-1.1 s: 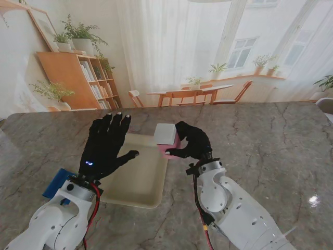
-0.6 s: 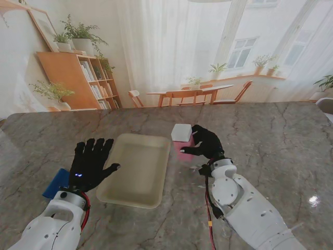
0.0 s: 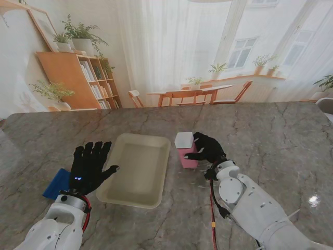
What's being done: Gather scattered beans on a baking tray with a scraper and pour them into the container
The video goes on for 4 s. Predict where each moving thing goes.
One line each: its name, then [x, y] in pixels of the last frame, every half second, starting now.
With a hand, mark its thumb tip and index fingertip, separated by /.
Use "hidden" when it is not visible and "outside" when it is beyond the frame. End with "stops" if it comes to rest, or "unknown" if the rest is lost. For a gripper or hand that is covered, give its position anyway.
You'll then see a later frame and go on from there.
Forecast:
pink container with white top: [187, 149] [188, 151] [193, 152] stops
left robot hand: [118, 168]/[109, 142] [119, 167]/[110, 142] [118, 167]/[111, 142] [118, 166]/[111, 142] [117, 166]/[110, 143] [116, 166]/[108, 142] [116, 159]/[107, 136] [121, 149]/[115, 129] [122, 146]/[117, 128]
right robot hand: [185, 157]/[193, 135] [187, 159]/[195, 136] [190, 161]/[199, 140] [191, 164]/[199, 142] [196, 165]/[202, 139] [207, 159]/[214, 129] [211, 144]/[220, 119] [207, 142]/[214, 126] [208, 145]/[214, 132]

